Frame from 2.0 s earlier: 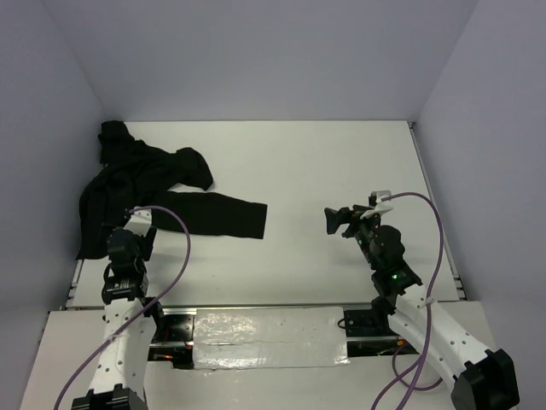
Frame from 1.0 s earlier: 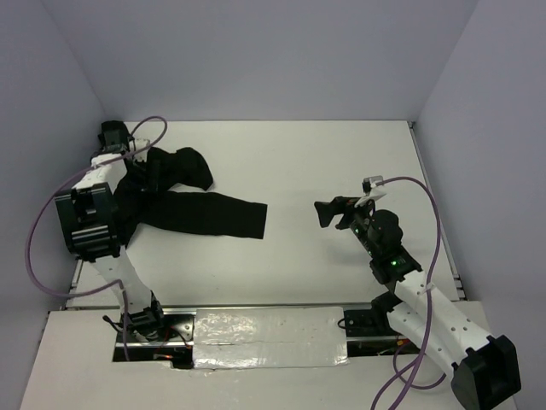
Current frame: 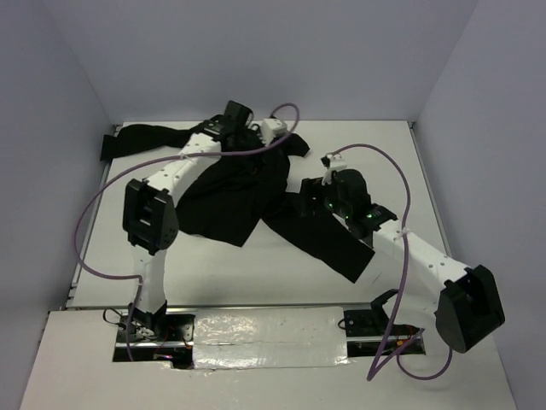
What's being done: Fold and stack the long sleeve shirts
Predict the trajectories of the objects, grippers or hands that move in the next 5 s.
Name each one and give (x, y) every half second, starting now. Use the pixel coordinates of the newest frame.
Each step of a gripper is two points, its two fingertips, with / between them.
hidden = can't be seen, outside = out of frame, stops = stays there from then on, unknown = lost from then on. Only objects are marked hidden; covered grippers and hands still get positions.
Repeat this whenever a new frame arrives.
black long sleeve shirt: (241, 186) (241, 186) (242, 187) (247, 187) (246, 172) (281, 152) (276, 169) (265, 189) stops
robot's left gripper: (265, 164)/(276, 180) (223, 229)/(235, 248) (239, 227)/(239, 227) (197, 240)/(197, 240) (219, 139)/(219, 139) (210, 46)/(210, 46) (197, 181)/(197, 181) (180, 230)/(178, 241) (137, 160)/(150, 175) (170, 159)/(188, 163) (188, 160)/(197, 161)
robot's right gripper: (293, 202)/(315, 198) (299, 197)/(323, 194) (299, 204)/(305, 202) (323, 248)/(323, 248) (295, 135)/(295, 135) (361, 40)/(361, 40) (332, 203)/(332, 203) (327, 245)/(331, 246) (350, 187)/(358, 192) (346, 192)/(360, 203) (352, 190)/(365, 198)

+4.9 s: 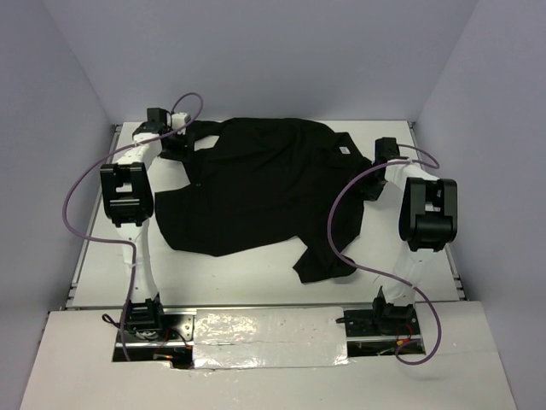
black long sleeve shirt: (264, 190) (265, 190) (265, 176) (264, 178) (264, 179) (264, 179) (263, 180) (258, 194) (249, 207) (246, 210) (245, 210)
robot's left gripper: (180, 159)/(195, 162) (186, 159)/(186, 159) (151, 130)/(151, 130) (147, 147)/(168, 152) (174, 194)/(182, 216) (178, 201)/(178, 201) (177, 210)/(177, 210) (160, 231)/(160, 231) (151, 250)/(152, 276) (149, 151)/(167, 158) (153, 166)/(174, 168)
robot's right gripper: (348, 190)/(361, 198) (359, 193)/(372, 200) (360, 200)/(360, 200) (353, 211)/(353, 211) (352, 206)/(352, 206) (347, 204)/(363, 213) (343, 220)/(343, 220) (354, 231)/(354, 231) (349, 241)/(368, 260) (348, 149)/(362, 157) (306, 151)/(325, 157)

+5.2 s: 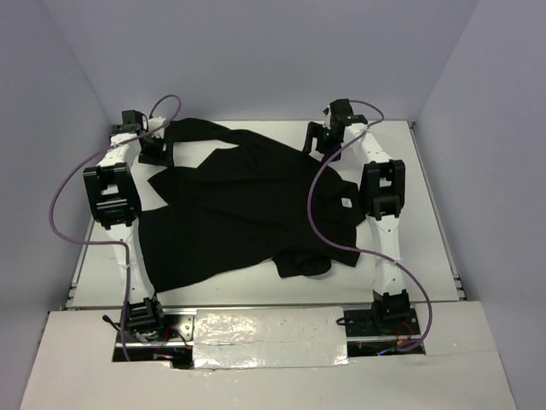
robot's left gripper: (158, 165)/(174, 167) (180, 178)/(180, 178) (151, 187)/(151, 187) (140, 159)/(155, 159) (150, 182)/(165, 185) (160, 190)/(160, 190) (152, 146)/(152, 146) (144, 209)/(150, 211) (158, 155)/(170, 162) (193, 172)/(194, 173) (189, 154)/(189, 154)
robot's right gripper: (301, 157)/(320, 163) (311, 166)/(311, 166) (328, 167)/(328, 167) (321, 167)/(321, 167) (322, 167)/(322, 167) (321, 168)/(321, 168) (316, 166)/(316, 166) (314, 171)/(314, 171) (314, 170)/(314, 170) (315, 172)/(315, 172) (310, 172)/(310, 172)

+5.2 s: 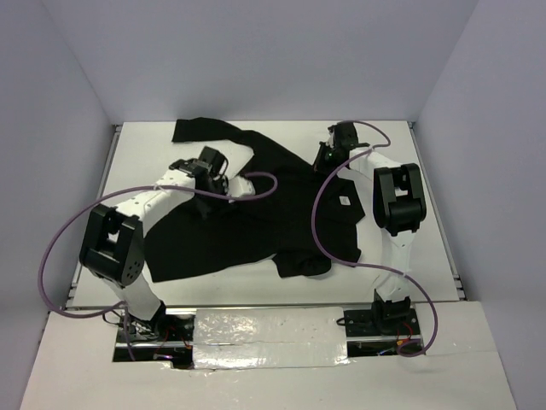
black long sleeve shirt: (254, 211) (254, 213) (253, 213) (251, 211) (246, 206) (245, 203) (244, 201) (243, 202) (241, 207) (239, 211) (239, 211)
robot's left gripper: (211, 207)/(214, 218) (212, 172)/(221, 185) (220, 179)/(232, 187) (205, 179)/(205, 179) (146, 155)/(146, 155) (142, 136)/(142, 136) (124, 143)/(147, 142) (126, 189)/(150, 184) (145, 189)/(145, 189) (135, 209)/(151, 208) (120, 152)/(141, 151)
robot's right gripper: (308, 174)/(308, 174) (308, 178)/(308, 178) (309, 178)/(309, 178) (315, 178)/(315, 178) (320, 172)/(320, 172) (313, 162)/(313, 162) (313, 157)/(329, 166) (342, 177)/(359, 188) (350, 195)/(350, 195) (354, 203)/(363, 210) (302, 122)/(317, 126)

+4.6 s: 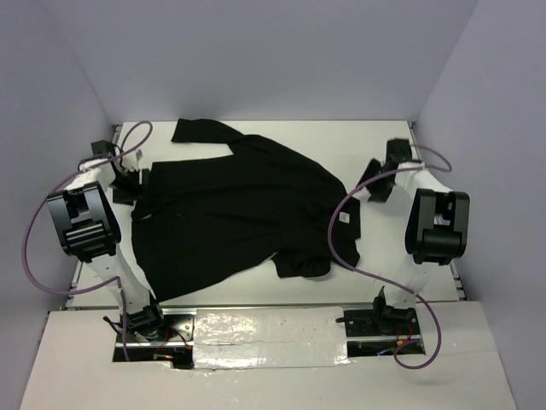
black long sleeve shirt: (239, 211) (239, 211) (239, 211) (240, 209) (248, 205) (249, 200) stops
robot's left gripper: (132, 203)/(151, 201) (126, 161)/(147, 159) (139, 168)/(160, 166) (155, 166)/(155, 166) (173, 158)/(173, 158) (161, 144)/(161, 144) (136, 136)/(155, 135) (133, 212)/(155, 210) (144, 214)/(148, 214) (134, 200)/(153, 203) (146, 250)/(152, 270)
robot's right gripper: (355, 190)/(367, 198) (288, 129)/(302, 134) (279, 149)/(289, 155) (292, 153)/(292, 153) (332, 130)/(332, 130) (327, 127)/(327, 127) (345, 125)/(362, 139) (355, 207)/(373, 221) (362, 203)/(362, 203) (358, 180)/(374, 192) (353, 222)/(369, 236)

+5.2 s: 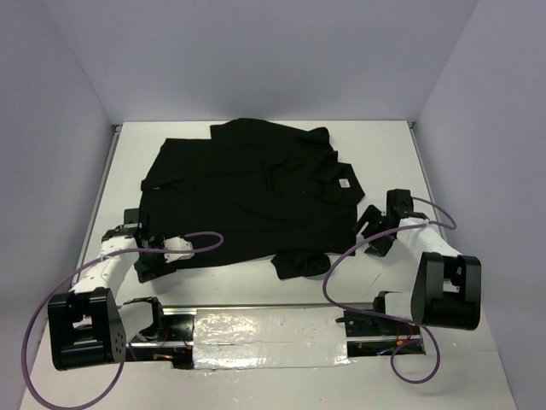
robot's left gripper: (148, 256)/(152, 276) (153, 250)/(153, 250) (158, 233)/(158, 233) (158, 238)/(158, 238) (155, 241)/(155, 241) (148, 260)/(148, 260) (145, 267)/(145, 267) (152, 224)/(152, 224) (156, 209)/(156, 209) (156, 209)/(156, 209) (151, 197)/(160, 204)
robot's right gripper: (348, 236)/(364, 250) (348, 228)/(348, 228) (342, 200)/(360, 212) (303, 260)/(326, 264) (316, 275)/(316, 275) (335, 309)/(335, 309) (332, 306)/(332, 306) (319, 221)/(319, 221) (318, 195)/(318, 195) (315, 186)/(315, 186) (311, 170)/(323, 172)

